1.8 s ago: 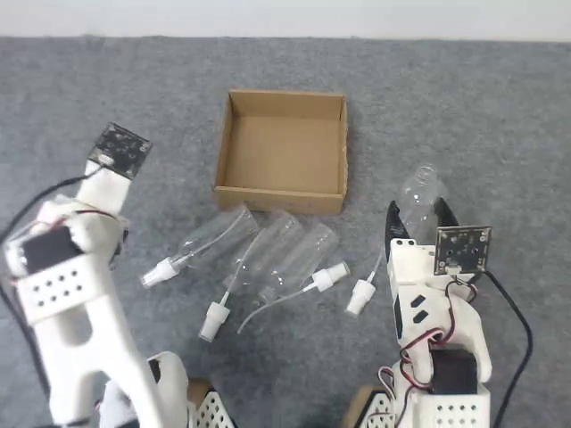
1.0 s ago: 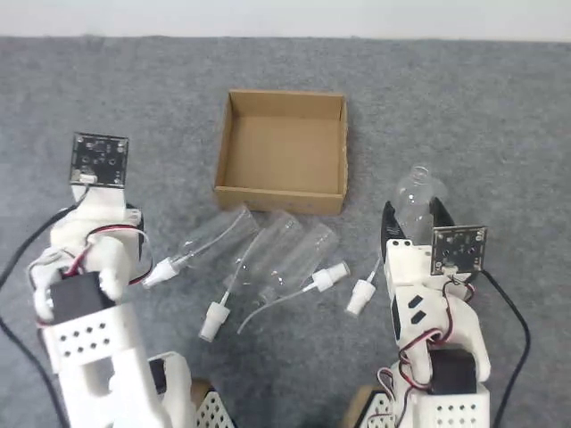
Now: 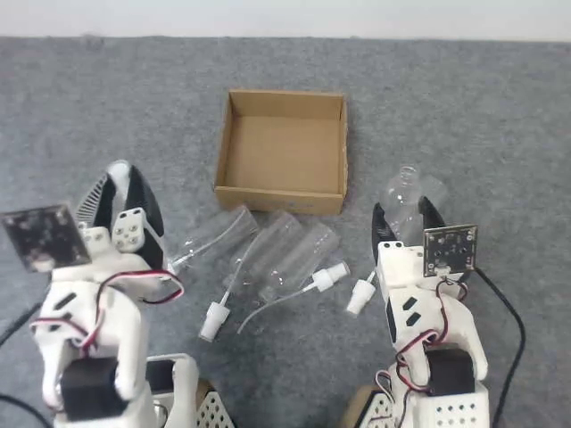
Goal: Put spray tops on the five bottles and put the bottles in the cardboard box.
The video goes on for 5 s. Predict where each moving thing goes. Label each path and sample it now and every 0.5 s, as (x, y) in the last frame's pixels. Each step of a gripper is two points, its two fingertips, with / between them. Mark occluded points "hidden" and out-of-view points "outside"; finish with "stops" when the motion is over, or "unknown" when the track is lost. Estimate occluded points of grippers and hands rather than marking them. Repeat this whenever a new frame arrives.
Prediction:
clear plastic bottle: (404, 205) (393, 207) (367, 212) (327, 228) (295, 245) (285, 258) (284, 264) stops
white spray top with tube: (128, 184) (151, 171) (164, 168) (158, 173) (151, 182) (149, 187) (157, 188) (175, 190) (192, 193) (197, 194) (203, 194)
left gripper: (108, 173)/(133, 165) (127, 158)/(153, 150) (138, 155)/(164, 144) (128, 163)/(154, 150) (117, 174)/(143, 160) (113, 180)/(140, 167) (121, 180)/(148, 168) (139, 181)/(168, 170) (158, 180)/(187, 172) (164, 180)/(192, 172) (172, 180)/(199, 173)
right gripper: (377, 202)/(422, 196) (366, 206)/(411, 198) (342, 215)/(385, 202) (303, 232)/(342, 210) (270, 253)/(305, 221) (257, 267)/(287, 230) (257, 272)/(282, 233) (260, 274)/(282, 235) (260, 276)/(283, 236) (259, 274)/(282, 235) (256, 273)/(280, 234)

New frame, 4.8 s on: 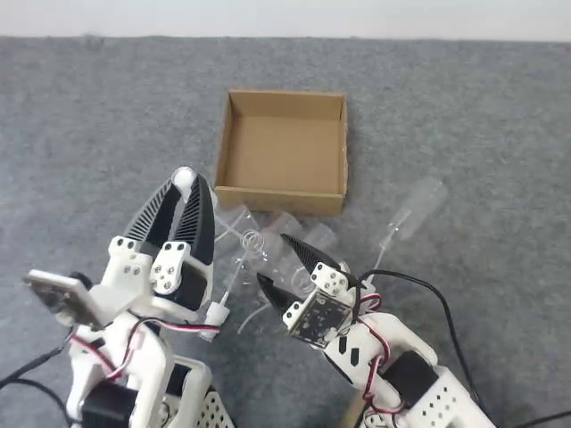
clear plastic bottle: (283, 265) (282, 265) (284, 260) (286, 255) (287, 252) stops
white spray top with tube: (203, 194) (203, 194) (222, 202) (240, 209) (251, 215) (251, 217) (250, 219) (252, 215) (254, 212) (256, 208) (262, 206)
left gripper: (171, 179)/(198, 173) (174, 180)/(200, 174) (195, 185)/(221, 183) (217, 190)/(242, 192) (227, 192)/(255, 196) (220, 190)/(253, 194) (213, 187)/(252, 193) (198, 188)/(235, 190) (182, 188)/(219, 187) (167, 188)/(203, 184) (188, 192)/(223, 191)
right gripper: (257, 273)/(280, 234) (255, 273)/(279, 234) (256, 268)/(281, 229) (257, 263)/(283, 224) (258, 259)/(285, 221) (258, 258)/(286, 221) (259, 258)/(286, 220) (258, 256)/(287, 219) (257, 255)/(288, 218) stops

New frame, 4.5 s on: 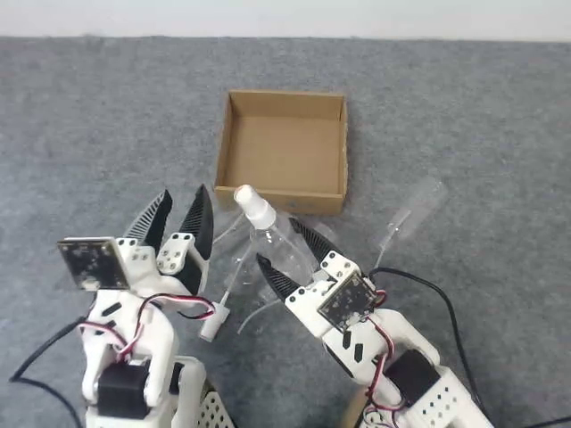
clear plastic bottle: (284, 251) (285, 249) (286, 247) (290, 246) (291, 247) (294, 243) (297, 239) (302, 233) (311, 221) (320, 209) (321, 192)
white spray top with tube: (256, 208) (262, 206) (267, 204) (278, 210) (283, 221) (288, 218) (292, 215) (303, 209) (321, 198) (337, 190) (338, 170)
left gripper: (167, 188)/(203, 184) (188, 192)/(223, 191) (209, 195)/(244, 197) (230, 199)/(265, 206) (236, 202)/(270, 211) (211, 194)/(244, 200) (163, 192)/(197, 189) (150, 201)/(183, 197) (158, 209)/(189, 206) stops
right gripper: (256, 253)/(289, 218) (258, 252)/(291, 216) (259, 250)/(293, 215) (263, 250)/(297, 214) (263, 252)/(297, 215) (267, 244)/(303, 211) (271, 240)/(308, 209) (279, 235)/(317, 207) (290, 225)/(333, 201) (300, 214)/(350, 192) (299, 196)/(352, 175)

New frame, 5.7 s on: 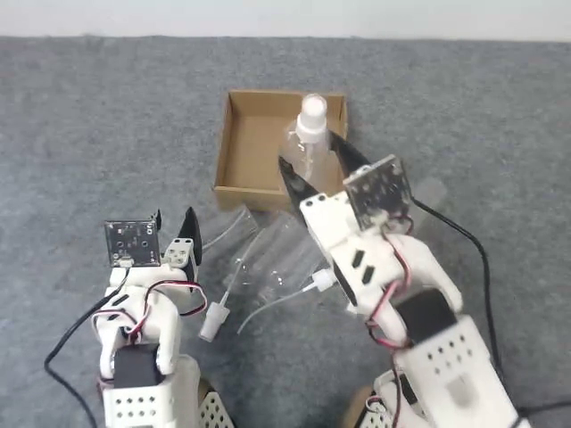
clear plastic bottle: (306, 160) (289, 143) (275, 132) (265, 123) (257, 117) (251, 113) (250, 114) (250, 115) (249, 116) (251, 113) (254, 109)
white spray top with tube: (311, 120) (289, 105) (272, 92) (260, 82) (251, 76) (243, 72) (243, 73) (242, 75) (241, 75) (245, 73) (250, 69)
right gripper: (278, 156)/(327, 130) (263, 143)/(308, 119) (252, 132)/(292, 110) (244, 122)/(281, 102) (237, 114)/(273, 95) (232, 108)/(266, 90) (230, 107)/(264, 90) (228, 106)/(262, 90) (227, 106)/(261, 89) (227, 101)/(264, 87) (232, 102)/(273, 90)

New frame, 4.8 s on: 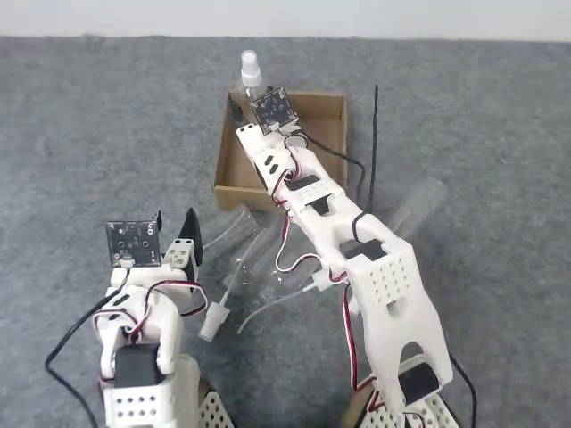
right gripper: (228, 95)/(269, 86) (238, 111)/(277, 97) (244, 124)/(282, 108) (246, 131)/(285, 114) (247, 132)/(284, 116) (246, 131)/(281, 114) (247, 129)/(282, 113) (250, 130)/(286, 113) (254, 126)/(292, 109) (261, 127)/(301, 109) (273, 143)/(310, 121)

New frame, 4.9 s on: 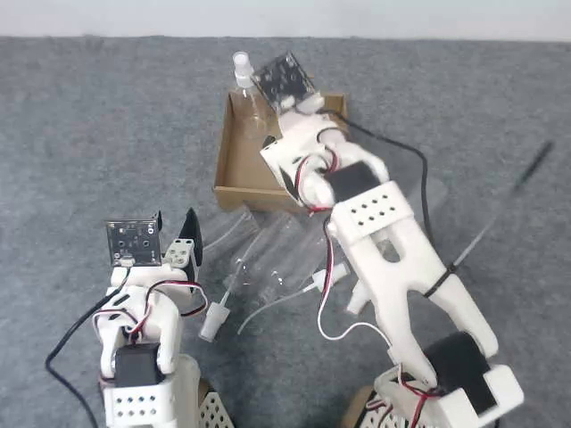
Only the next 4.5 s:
left gripper: (160, 210)/(191, 208) (161, 210)/(192, 208) (133, 207)/(165, 202) stops
right gripper: (269, 136)/(309, 116) (287, 170)/(318, 140) (302, 202)/(321, 166) (324, 216)/(336, 177) (376, 226)/(379, 187) (410, 235)/(407, 196) (411, 239)/(408, 201) (408, 236)/(406, 200) (406, 235)/(410, 198) (399, 229)/(412, 200)

